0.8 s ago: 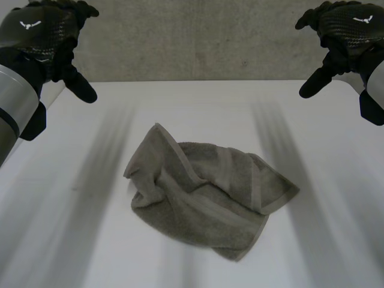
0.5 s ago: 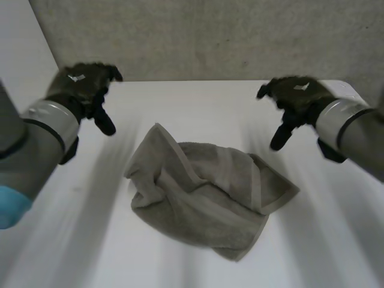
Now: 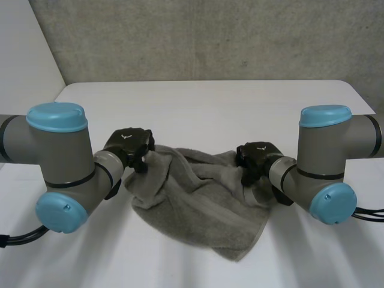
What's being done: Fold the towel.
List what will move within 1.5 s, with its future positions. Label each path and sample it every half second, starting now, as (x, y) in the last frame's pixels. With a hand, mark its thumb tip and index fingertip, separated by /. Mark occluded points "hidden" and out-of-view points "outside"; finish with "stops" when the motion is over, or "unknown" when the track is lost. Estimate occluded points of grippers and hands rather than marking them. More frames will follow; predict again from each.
gray towel: (203, 197) (197, 59) (224, 161) (223, 165)
left hand: (144, 169)/(152, 152) (114, 26)/(118, 3) (129, 151)/(135, 143) (147, 150)/(164, 111)
right hand: (245, 184)/(239, 166) (280, 24)/(274, 7) (293, 155)/(287, 139) (294, 176)/(281, 160)

